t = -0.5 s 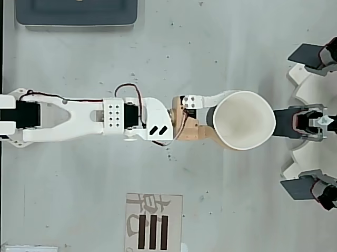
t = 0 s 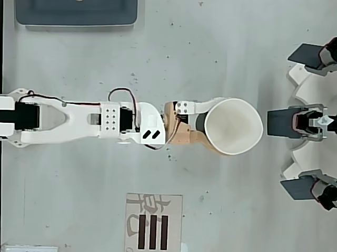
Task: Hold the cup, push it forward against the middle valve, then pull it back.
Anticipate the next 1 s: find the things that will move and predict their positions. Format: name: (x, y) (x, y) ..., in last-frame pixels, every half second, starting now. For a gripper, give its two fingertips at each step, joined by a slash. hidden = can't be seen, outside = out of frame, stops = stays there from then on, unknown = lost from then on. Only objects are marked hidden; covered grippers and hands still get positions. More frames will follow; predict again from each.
white paper cup: (230, 127) (238, 126) (263, 127)
white and tan gripper: (237, 102)/(232, 153) (244, 102)/(240, 152) (270, 103)/(266, 153)

